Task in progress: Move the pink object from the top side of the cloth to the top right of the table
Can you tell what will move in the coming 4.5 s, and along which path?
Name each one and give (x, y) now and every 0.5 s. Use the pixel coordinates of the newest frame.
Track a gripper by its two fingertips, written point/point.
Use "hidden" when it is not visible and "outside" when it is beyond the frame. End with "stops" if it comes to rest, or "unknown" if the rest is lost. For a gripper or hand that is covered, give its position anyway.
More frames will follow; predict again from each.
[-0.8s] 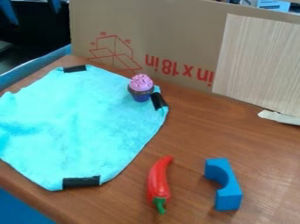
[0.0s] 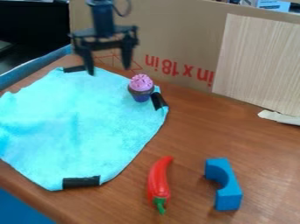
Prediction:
pink frosted toy cupcake: (141, 88) (141, 88) (141, 88) (141, 88) (150, 91) (173, 98) (195, 106) (202, 116) (202, 125) (206, 131)
black robot gripper: (91, 75)/(127, 69) (127, 77)/(160, 73) (134, 86)/(165, 82) (131, 90)/(160, 86) (138, 96)/(166, 91) (159, 104)/(190, 99) (181, 111)/(214, 108) (186, 120)/(220, 117) (184, 123)/(219, 123) (182, 122)/(216, 121)

